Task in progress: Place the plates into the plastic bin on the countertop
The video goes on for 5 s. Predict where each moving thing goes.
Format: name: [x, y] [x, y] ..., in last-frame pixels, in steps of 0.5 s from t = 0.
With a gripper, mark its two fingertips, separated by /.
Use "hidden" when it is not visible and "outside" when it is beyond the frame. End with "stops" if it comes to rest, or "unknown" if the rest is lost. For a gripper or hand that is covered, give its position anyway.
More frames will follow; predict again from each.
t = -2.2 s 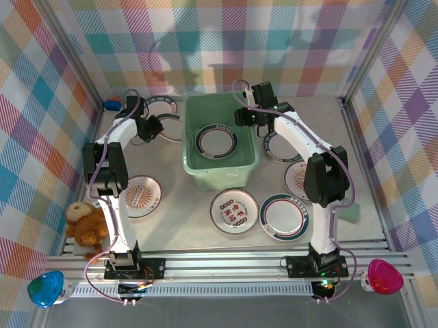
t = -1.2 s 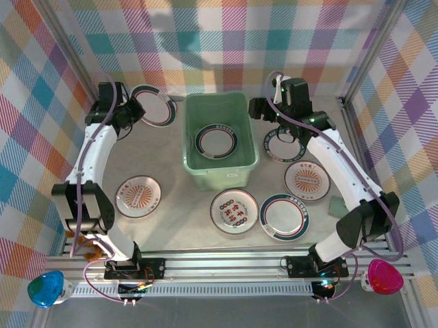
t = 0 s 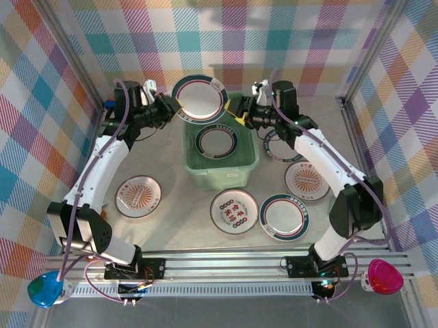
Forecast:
white plate with green and red rim: [200, 99] [203, 99] [205, 102] [210, 110] [215, 122] [220, 129] [220, 133] [218, 136] [217, 139] stops
robot's left gripper: [182, 106]/[182, 105] [185, 106]/[186, 105] [186, 109]/[190, 104] [148, 107]/[157, 93] [147, 134]/[157, 120] [153, 144]/[163, 131] [152, 147]/[163, 134] [150, 149]/[161, 136] [149, 150]/[160, 137] [149, 150]/[161, 137] [144, 143]/[156, 129]
robot's right gripper: [225, 108]/[231, 114] [224, 109]/[226, 111] [225, 111]/[225, 112] [225, 123]/[225, 124] [227, 132]/[228, 132] [226, 138]/[226, 138] [223, 141]/[223, 141] [221, 141]/[222, 145] [217, 137]/[226, 155] [214, 133]/[227, 152] [212, 122]/[232, 137]

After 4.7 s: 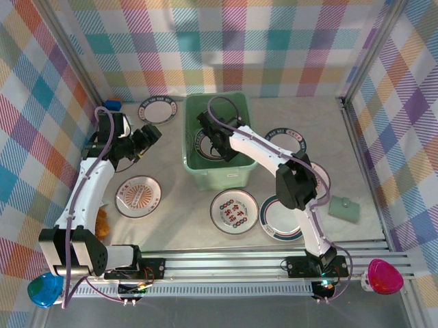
white plate with lettered green rim: [157, 110] [157, 110] [157, 110] [157, 110] [157, 110] [159, 113] [162, 118] [154, 99] [157, 77] [172, 81] [186, 85]
robot's left gripper: [147, 149]/[159, 136] [149, 142]/[160, 128] [156, 129]/[164, 116] [158, 126]/[164, 113] [156, 126]/[159, 119] [156, 125]/[157, 124] [157, 131]/[157, 131] [143, 117]/[143, 117] [146, 97]/[146, 97] [173, 101]/[173, 101] [182, 104]/[182, 104]
robot's right gripper: [214, 133]/[229, 151] [212, 121]/[233, 131] [229, 112]/[240, 116] [228, 113]/[238, 117] [228, 115]/[237, 119] [230, 118]/[238, 122] [234, 122]/[242, 126] [234, 124]/[242, 128] [223, 113]/[231, 117] [212, 104]/[218, 108] [215, 101]/[220, 105]

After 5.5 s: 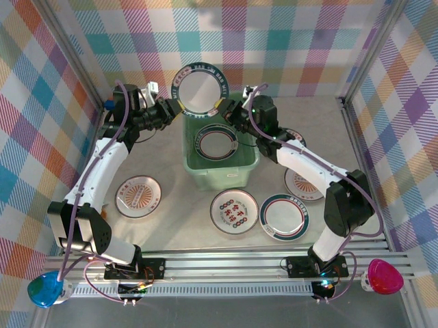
white plate with lettered green rim: [200, 90] [213, 99] [222, 120] [222, 131] [220, 131] [218, 128] [217, 130] [218, 138] stops
robot's left gripper: [183, 109]/[184, 107] [171, 107]/[182, 95] [152, 110]/[164, 97] [155, 116]/[167, 103] [165, 129]/[176, 116] [174, 141]/[186, 129] [184, 146]/[196, 134] [187, 146]/[199, 134] [166, 132]/[180, 122] [161, 136]/[175, 126] [156, 142]/[172, 131]
robot's right gripper: [218, 104]/[218, 104] [226, 114]/[227, 114] [234, 130]/[234, 130] [229, 140]/[230, 141] [228, 138]/[228, 139] [222, 134]/[222, 135] [220, 137]/[220, 137] [224, 144]/[225, 145] [226, 145]/[226, 146] [224, 143]/[226, 150] [221, 135]/[229, 156]

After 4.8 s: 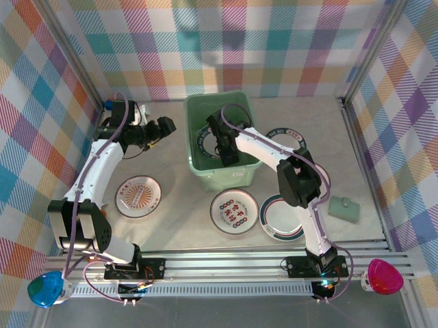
white plate with orange sunburst: [138, 196] [138, 196] [138, 196] [138, 196] [138, 196] [138, 196] [138, 196] [138, 196] [138, 196] [143, 197] [156, 199]
robot's left gripper: [159, 139]/[174, 129] [149, 145]/[165, 134] [130, 174]/[146, 159] [118, 201]/[134, 183] [113, 214]/[130, 196] [119, 214]/[137, 198] [134, 201]/[153, 189] [120, 195]/[141, 183] [112, 193]/[135, 186] [121, 196]/[142, 186] [137, 204]/[158, 193]
robot's right gripper: [221, 136]/[229, 157] [221, 135]/[230, 157] [222, 129]/[234, 150] [208, 119]/[224, 136] [206, 116]/[222, 127] [211, 113]/[227, 125] [213, 115]/[229, 127] [216, 118]/[231, 131] [218, 117]/[233, 130] [218, 117]/[233, 130] [219, 121]/[234, 134]

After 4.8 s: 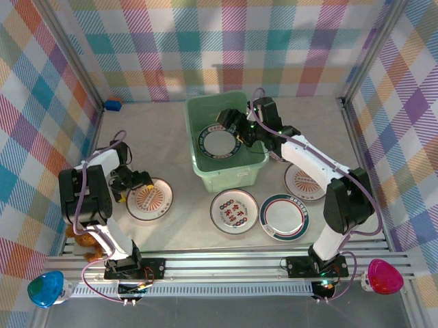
white plate with orange sunburst: [149, 199] [163, 200] [164, 200] [164, 200] [170, 197] [172, 195] [169, 186] [159, 168] [150, 128] [172, 107] [183, 105]
robot's left gripper: [128, 199]/[149, 189] [140, 209]/[160, 197] [146, 215]/[165, 205] [146, 215]/[160, 207] [151, 212]/[157, 208] [153, 206]/[156, 204] [152, 192]/[153, 191] [142, 175]/[142, 175] [129, 131]/[129, 131] [153, 117]/[153, 117] [163, 114]/[163, 114]
robot's right gripper: [219, 120]/[234, 133] [220, 121]/[236, 134] [222, 121]/[237, 134] [224, 121]/[239, 135] [223, 123]/[238, 136] [222, 123]/[237, 136] [218, 116]/[233, 130] [212, 116]/[227, 130] [207, 111]/[219, 121] [205, 109]/[212, 116] [205, 110]/[209, 115]

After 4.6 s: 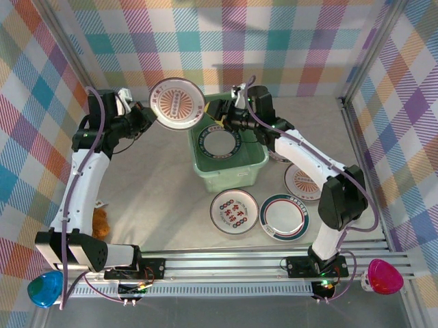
white plate with orange sunburst: [177, 104] [184, 105] [191, 107] [208, 106] [222, 117] [222, 128] [221, 134] [219, 136] stops
robot's left gripper: [156, 115]/[156, 115] [164, 114]/[164, 114] [165, 117]/[167, 114] [158, 110]/[169, 100] [154, 120]/[167, 111] [154, 127]/[166, 117] [154, 130]/[166, 120] [153, 132]/[166, 122] [154, 137]/[166, 127] [154, 140]/[167, 130] [154, 144]/[166, 134]
robot's right gripper: [205, 110]/[211, 116] [205, 111]/[209, 115] [207, 115]/[207, 115] [227, 115]/[228, 115] [238, 132]/[239, 132] [232, 137]/[232, 137] [229, 144]/[229, 144] [225, 148]/[226, 149] [223, 147]/[223, 147] [220, 140]/[226, 155] [216, 133]/[226, 154]

